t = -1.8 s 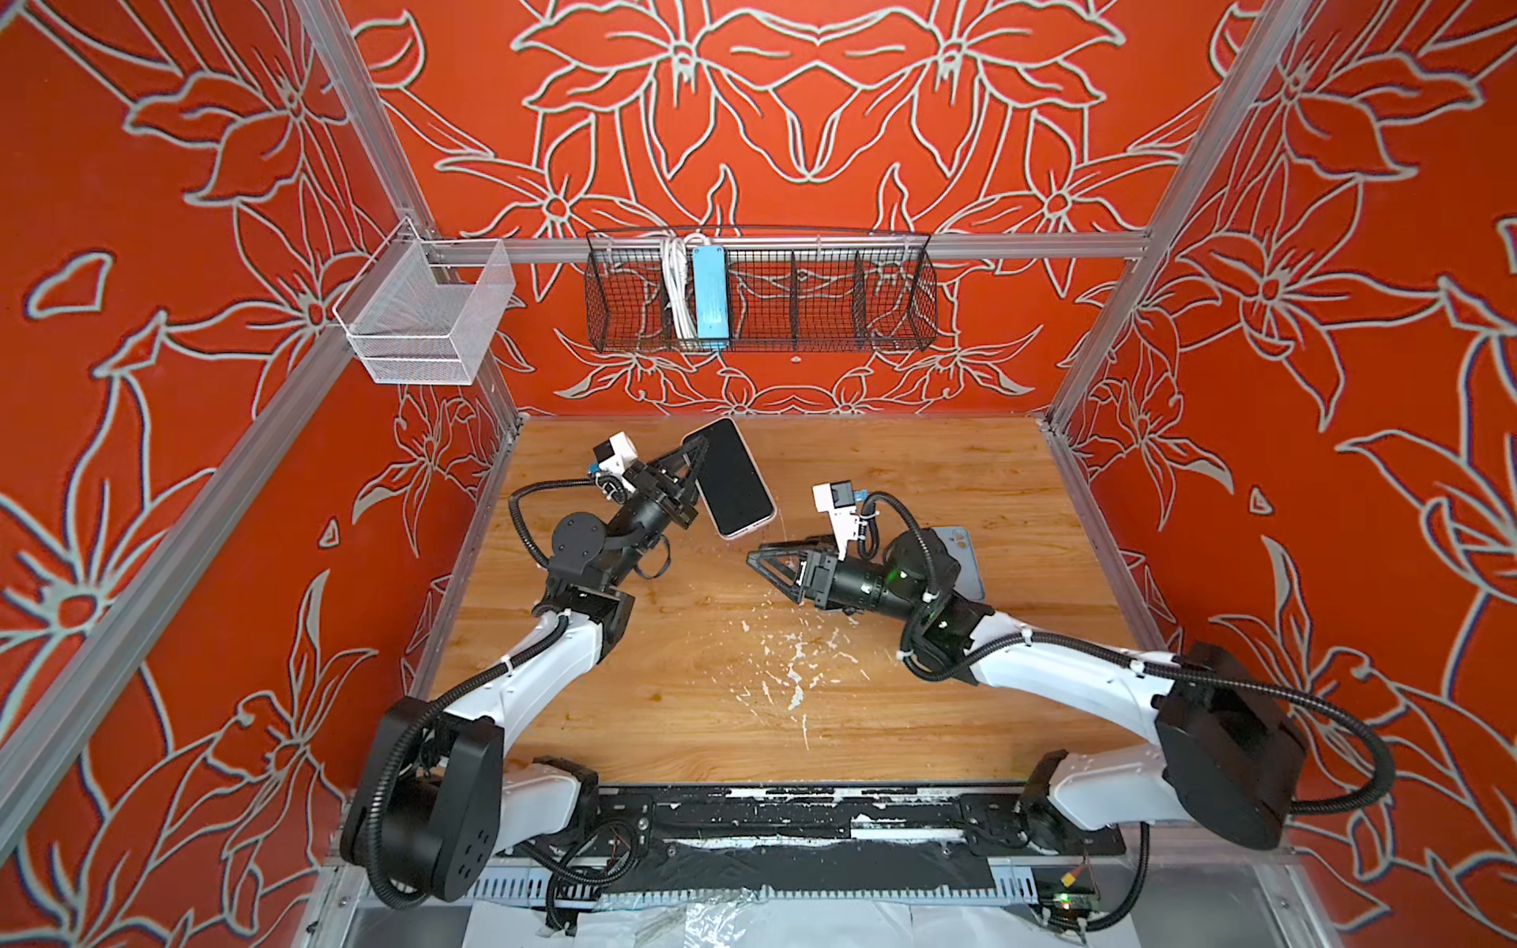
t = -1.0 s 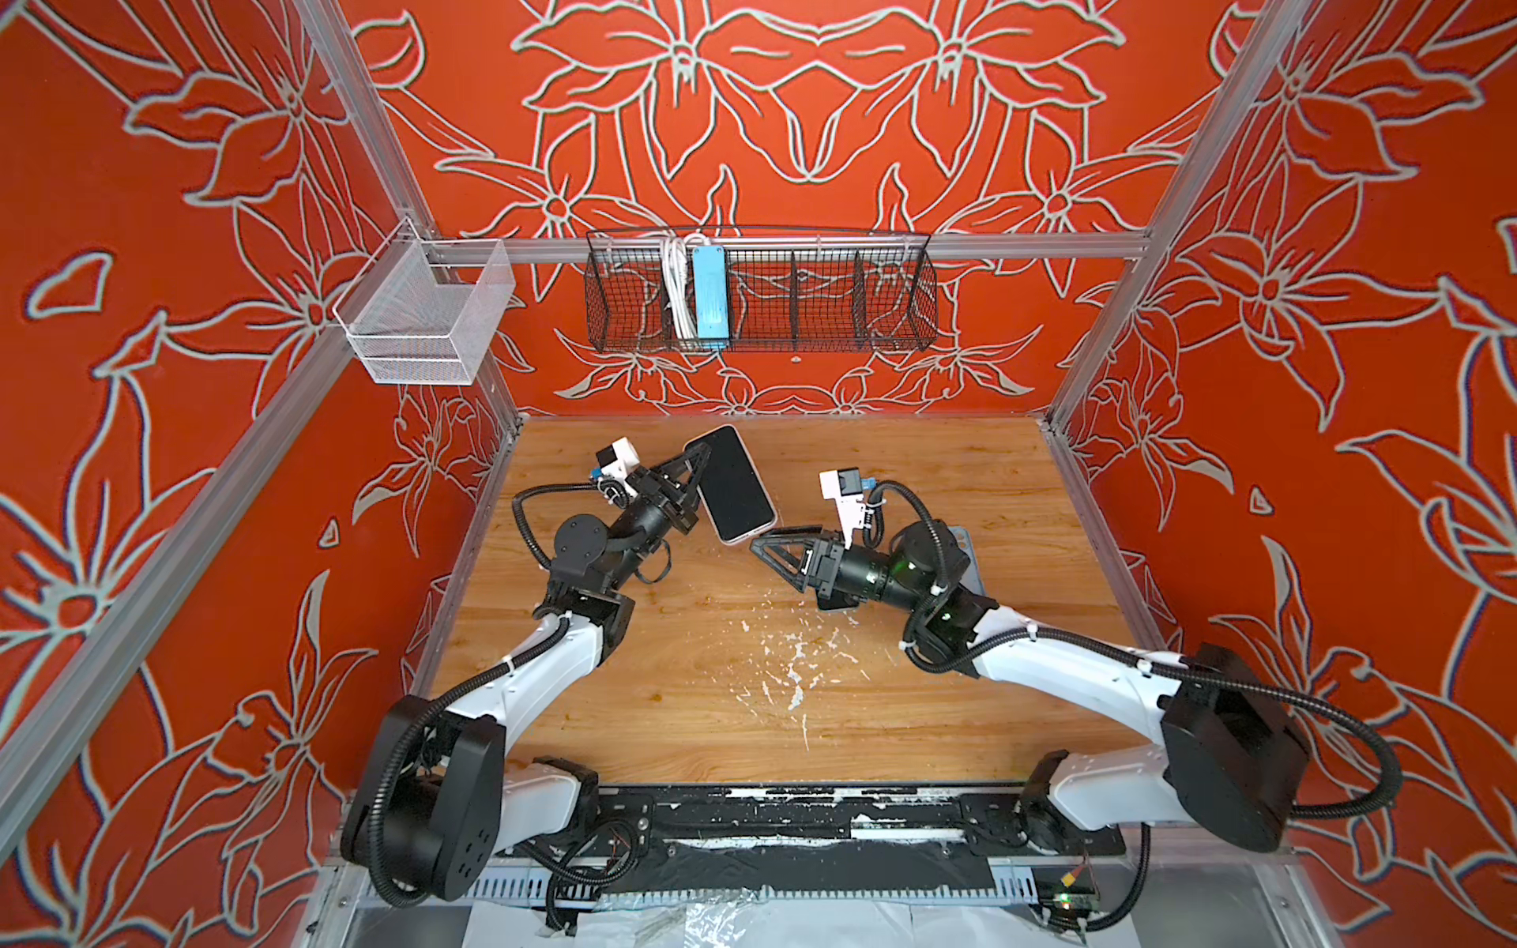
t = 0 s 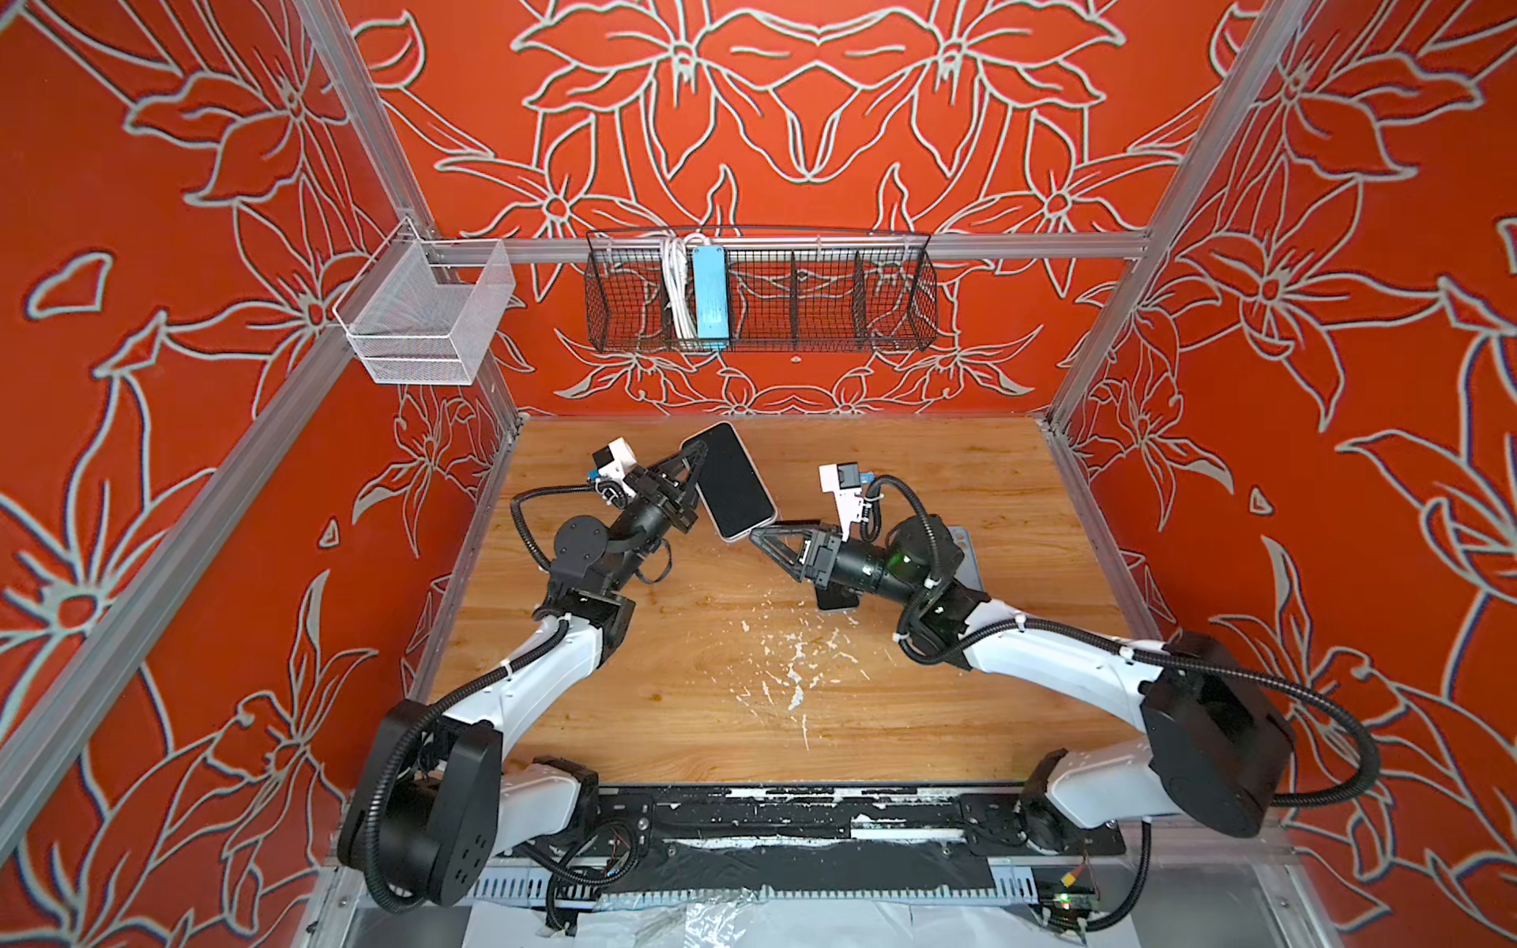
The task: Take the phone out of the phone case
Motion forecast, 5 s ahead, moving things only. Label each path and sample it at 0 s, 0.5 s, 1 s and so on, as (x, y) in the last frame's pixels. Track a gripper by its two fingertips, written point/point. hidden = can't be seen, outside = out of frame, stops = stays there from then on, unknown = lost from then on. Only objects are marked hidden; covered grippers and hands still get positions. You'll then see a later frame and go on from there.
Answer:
robot's right gripper: (754, 531)/(761, 526) (755, 528)/(761, 522) (761, 530)/(766, 524) (767, 532)/(773, 525) (778, 531)/(790, 529) (782, 535)/(791, 532) (794, 543)/(798, 533) (790, 531)/(795, 521) stops

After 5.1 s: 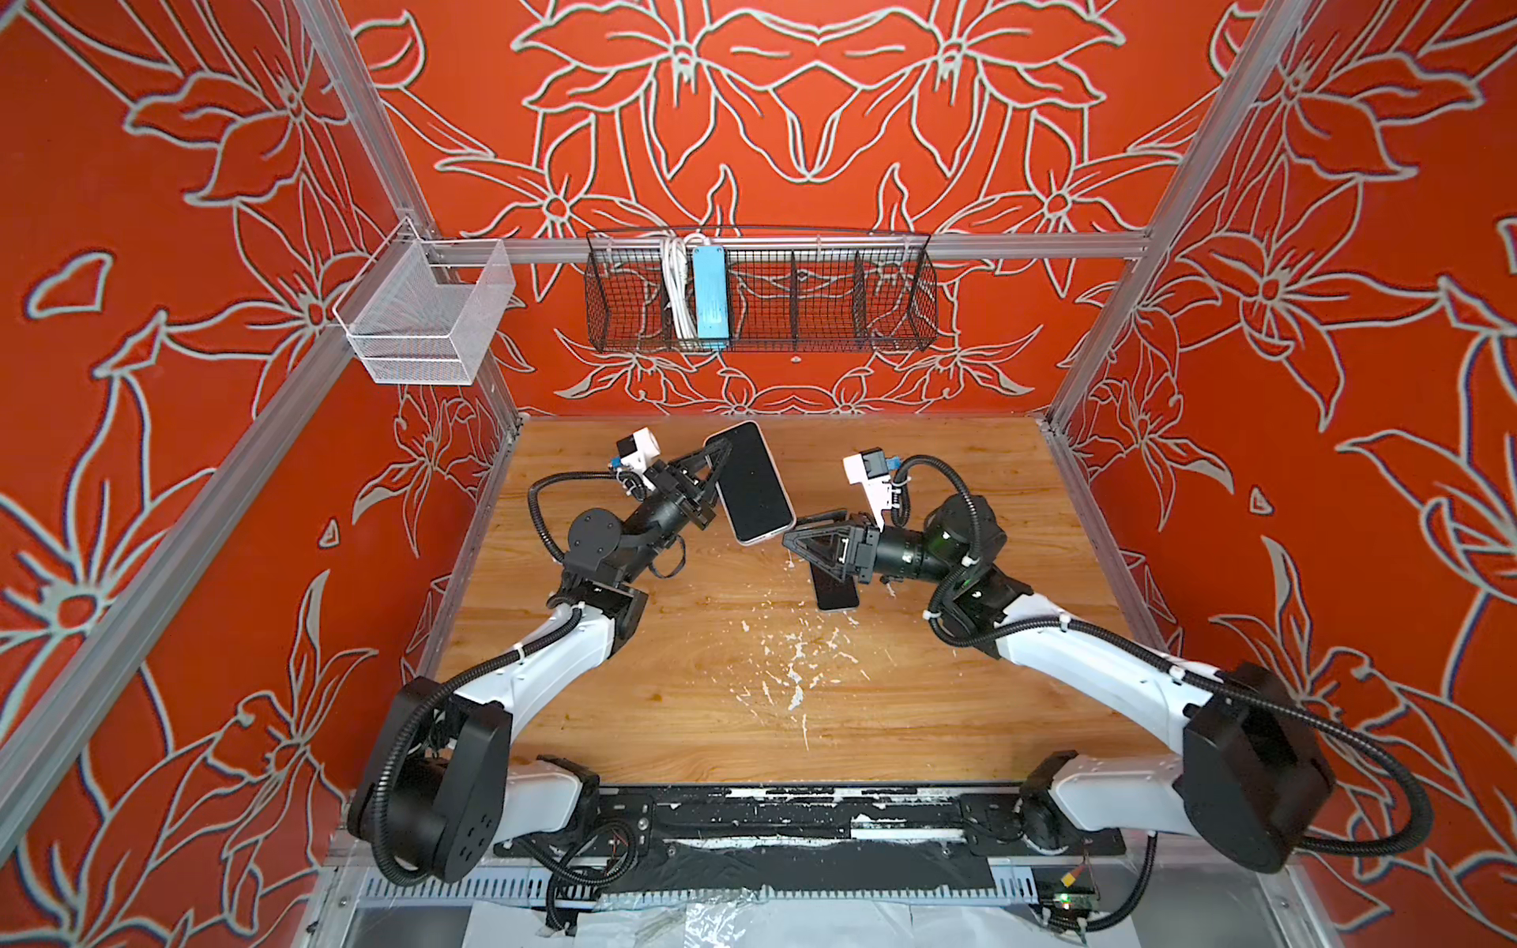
black smartphone: (749, 483) (749, 481) (753, 484) (757, 487) (762, 488) (768, 487) stops
pink phone case: (749, 483) (749, 483) (753, 485) (757, 487) (762, 488) (768, 487) stops
robot's left gripper: (730, 447)/(729, 444) (728, 446)/(727, 443) (725, 443)/(723, 440) (739, 450)/(737, 448) (746, 455)/(745, 452) (753, 447)/(752, 445) (756, 450)/(755, 448) (756, 461)/(754, 453) (751, 474)/(746, 453) (740, 491)/(733, 463) (711, 525)/(706, 485)
robot's right gripper: (784, 538)/(785, 527) (782, 531)/(786, 521) (782, 528)/(786, 520) (778, 514)/(781, 510) (779, 510)/(781, 510) (782, 507)/(782, 508) stops

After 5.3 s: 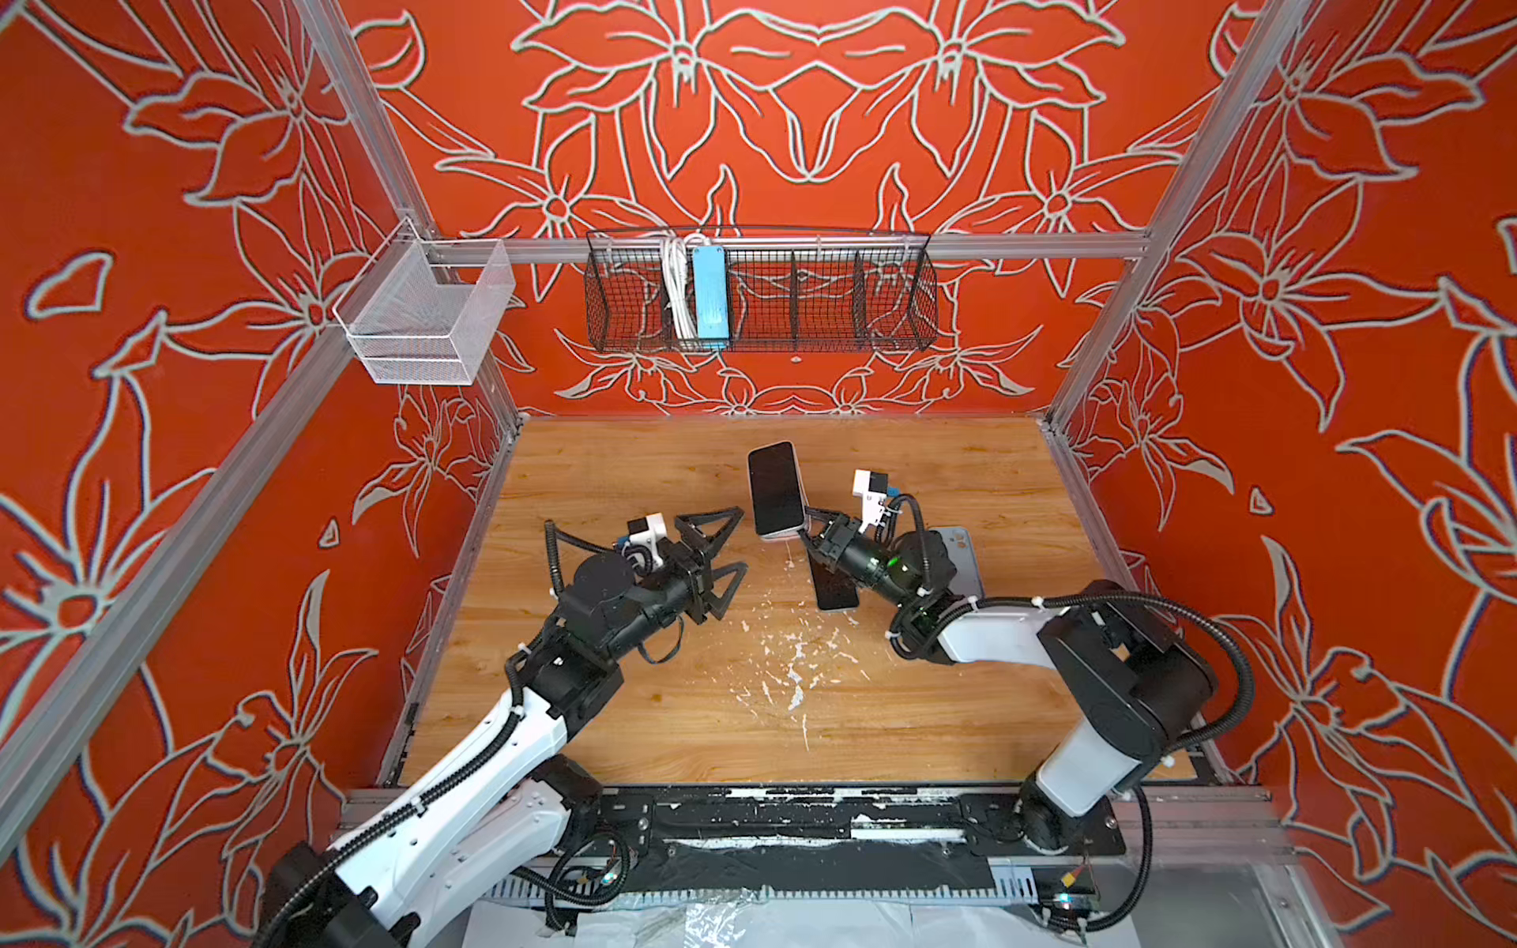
pink phone case: (775, 491) (777, 495) (780, 495) (782, 496) (784, 497) (784, 498) (783, 499) (783, 500) (784, 500) (782, 507) (794, 517)
robot's left gripper: (743, 562)/(739, 512) (771, 560)/(766, 509) (779, 542)/(768, 490) (785, 543)/(774, 490) (788, 542)/(778, 491) (793, 534)/(785, 494) (785, 528)/(784, 499) (783, 519)/(783, 509) (784, 510)/(784, 507) (792, 498)/(792, 495) (785, 494)/(785, 491)

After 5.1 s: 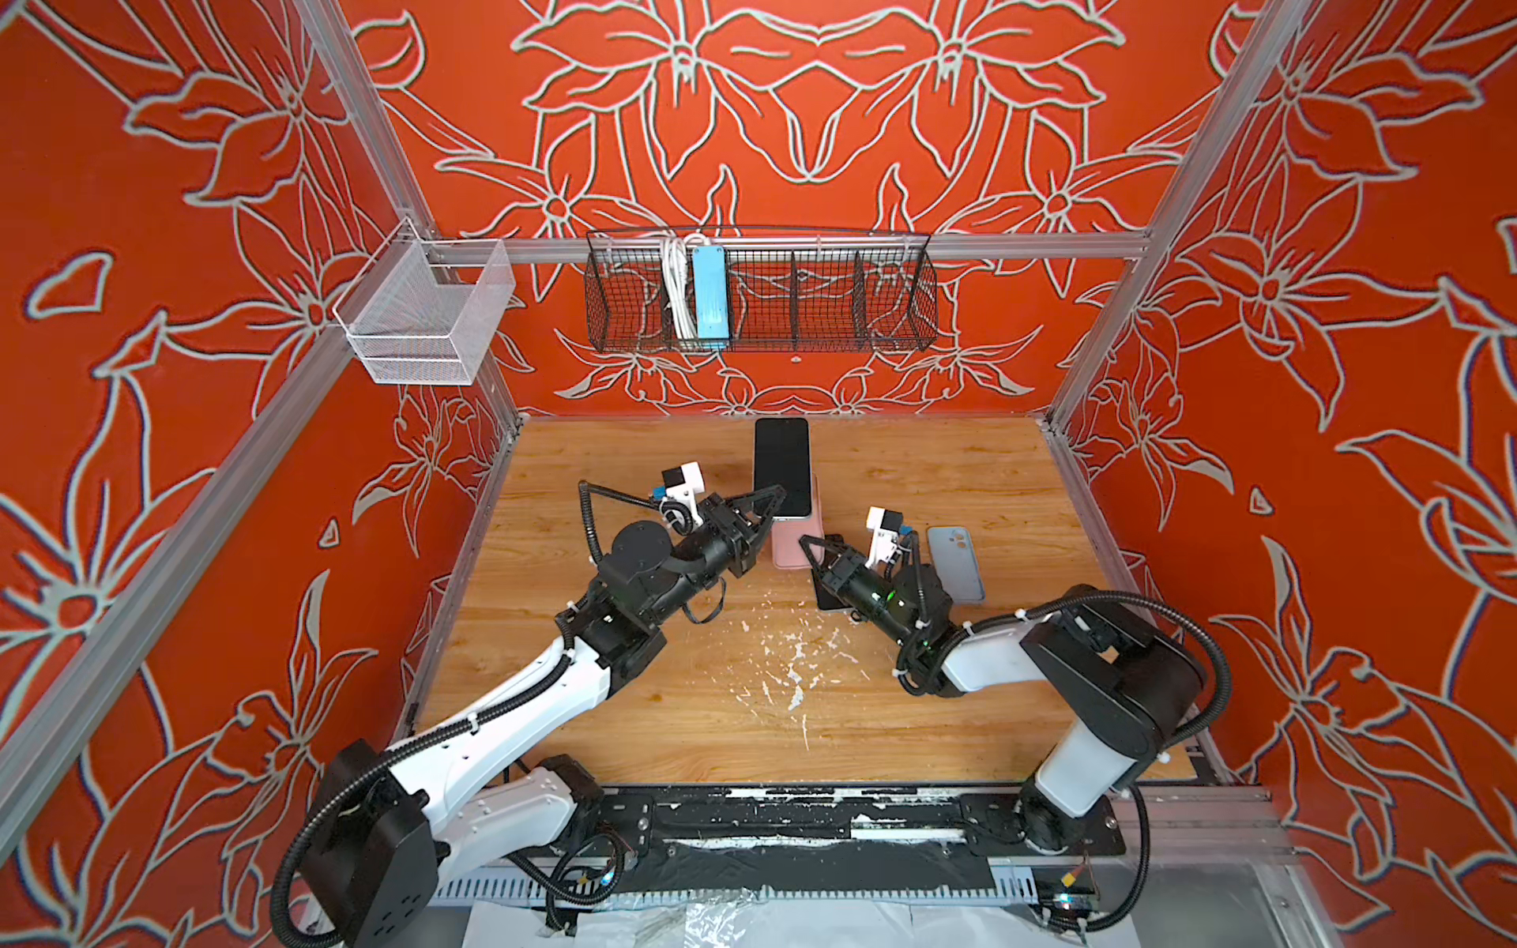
black smartphone: (782, 467) (747, 463) (725, 469) (718, 472) (721, 474) (718, 481) (720, 503) (728, 537) (735, 551) (742, 564) (744, 571)
pink phone case: (796, 519) (856, 512) (884, 550) (889, 566) stops
robot's left gripper: (781, 493)/(781, 490) (747, 490)/(747, 487) (727, 495)/(727, 492) (722, 498)/(722, 495) (722, 499)/(722, 496) (721, 505)/(721, 502) (721, 516)/(722, 514) (728, 559)/(729, 556) (734, 573)/(736, 570) (742, 584)/(744, 582) (744, 591)/(745, 589)
robot's right gripper: (804, 538)/(805, 540) (874, 524)/(876, 526) (895, 565)/(897, 568) (899, 581)/(902, 583) (901, 587)/(909, 595) (910, 571)/(928, 586) (924, 557)/(962, 586) (908, 578)/(949, 603) stops

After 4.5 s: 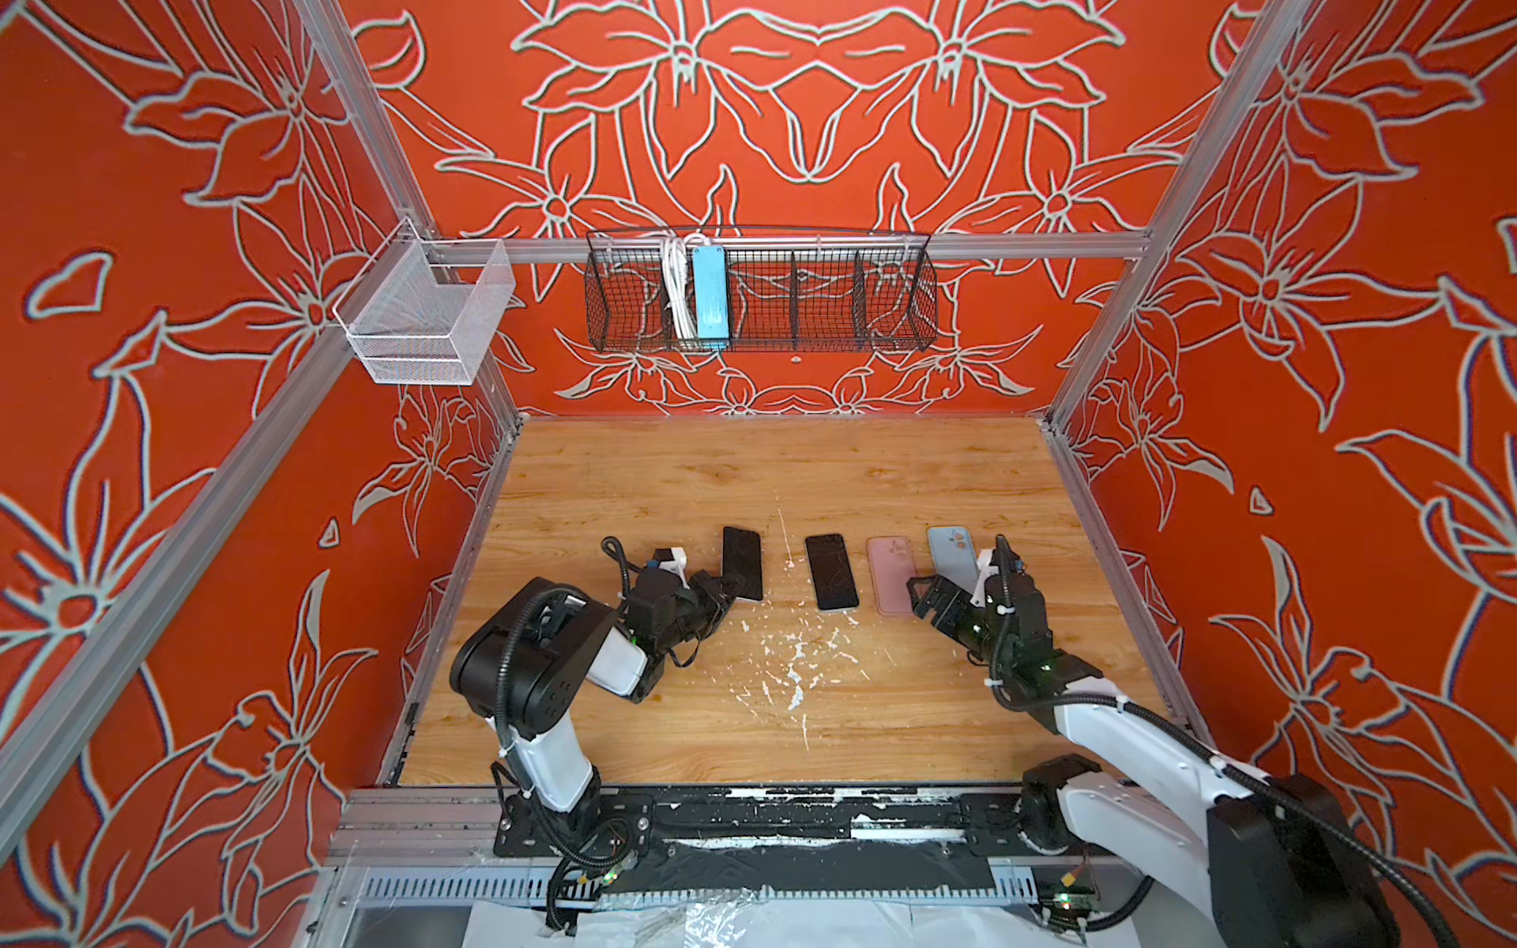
robot's left gripper: (741, 584)/(743, 582) (744, 591)/(745, 589) (742, 592)/(744, 586) (741, 598)/(745, 588) (736, 605)/(742, 592) (733, 608)/(740, 593) (723, 614)/(732, 599) (722, 618)/(732, 602) (715, 614)/(730, 596) (635, 547)/(687, 523) (578, 542)/(640, 535)
robot's right gripper: (912, 581)/(952, 607) (913, 583)/(953, 609) (913, 582)/(953, 609) (914, 582)/(954, 609) (915, 581)/(955, 608) (916, 580)/(956, 607) (916, 583)/(956, 610) (917, 582)/(957, 609) (919, 584)/(960, 611) (924, 550)/(974, 565) (932, 524)/(991, 528)

